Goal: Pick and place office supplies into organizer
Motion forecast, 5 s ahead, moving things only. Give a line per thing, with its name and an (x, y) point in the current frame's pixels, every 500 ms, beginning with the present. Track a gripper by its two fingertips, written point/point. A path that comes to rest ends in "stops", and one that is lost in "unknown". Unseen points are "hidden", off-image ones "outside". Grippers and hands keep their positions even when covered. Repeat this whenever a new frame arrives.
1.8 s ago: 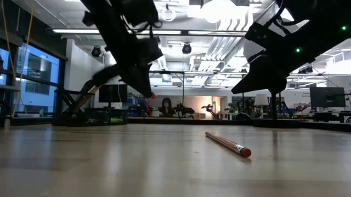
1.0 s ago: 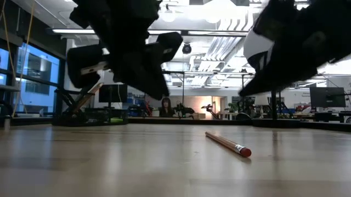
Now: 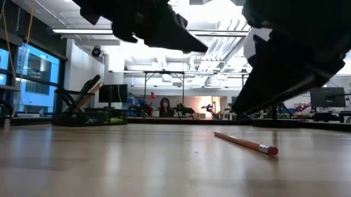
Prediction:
orange pencil with eraser: (245, 143) (229, 142) (212, 141) (188, 140) (165, 139) stops
robot's left gripper: (205, 49)/(205, 49) (203, 3)/(202, 3) (187, 18)/(187, 17) (170, 78)/(170, 78) (149, 110)/(149, 110) (164, 88)/(162, 87) (173, 78)/(165, 75) (166, 88)/(161, 86) (149, 103)/(139, 102) (147, 110)/(138, 110) (151, 129)/(143, 132)
robot's right gripper: (235, 109)/(242, 110) (243, 142)/(252, 138) (239, 150)/(240, 148) (216, 153)/(216, 152) (191, 146)/(192, 143) (189, 132)/(191, 129) (195, 111)/(196, 109) (213, 74)/(213, 74) (214, 71)/(215, 70) stops

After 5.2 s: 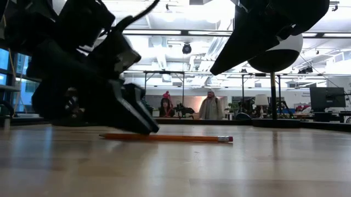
orange pencil with eraser: (166, 138) (167, 138) (169, 139) (169, 107) (168, 42) (135, 14) (133, 12) (121, 3) (123, 4) (125, 6) (128, 7)
robot's left gripper: (157, 128)/(150, 131) (163, 144)/(160, 148) (162, 146)/(160, 148) (169, 106)/(169, 106) (166, 43)/(165, 43) (141, 7)/(141, 7) (135, 11)/(135, 11) outside outside outside (124, 2)/(124, 2)
robot's right gripper: (213, 73)/(214, 72) (215, 73)/(215, 73) (216, 74)/(217, 73) (229, 51)/(230, 52) outside (230, 3)/(233, 5) (175, 14)/(178, 16) outside outside outside outside

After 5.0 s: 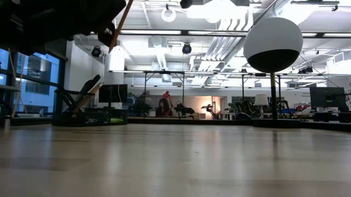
orange pencil with eraser: (128, 7) (131, 40) (136, 54) (140, 59) (137, 62) (133, 66) (121, 70) (101, 74) (85, 81) (82, 97) (82, 97)
robot's left gripper: (124, 2)/(124, 2) (134, 39)/(129, 33) (148, 52)/(144, 46) (147, 48)/(147, 48) (146, 50)/(146, 50) (143, 68)/(143, 68) (128, 54)/(128, 54) (103, 52)/(103, 52) (93, 70)/(94, 70) (90, 79)/(93, 79) (99, 63)/(103, 61)
robot's right gripper: outside (139, 19)/(139, 20) (138, 20)/(138, 21) (141, 28)/(141, 28) (141, 27)/(142, 29) (146, 35)/(149, 39) (150, 38)/(155, 42) (151, 50)/(155, 53) (163, 72)/(165, 73) stops

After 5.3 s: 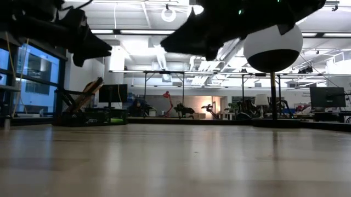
robot's left gripper: (111, 53)/(112, 49) (107, 23)/(106, 22) (103, 61)/(103, 61) (106, 89)/(106, 89) (103, 62)/(103, 62) (89, 47)/(89, 47) (89, 50)/(89, 50) (88, 50)/(88, 50) (86, 43)/(86, 43) stops
robot's right gripper: (161, 49)/(164, 53) (193, 49)/(194, 52) (228, 59)/(228, 64) (222, 46)/(221, 51) (237, 61)/(235, 64) (253, 67)/(251, 69) (252, 61)/(252, 64) (256, 62)/(255, 65) (265, 70)/(264, 73) (265, 71)/(265, 73) (270, 56)/(269, 59)

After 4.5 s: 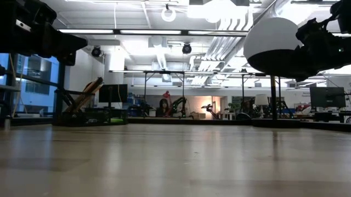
robot's right gripper: (265, 71)/(265, 73) (270, 56)/(269, 59) (274, 58)/(274, 61) stops

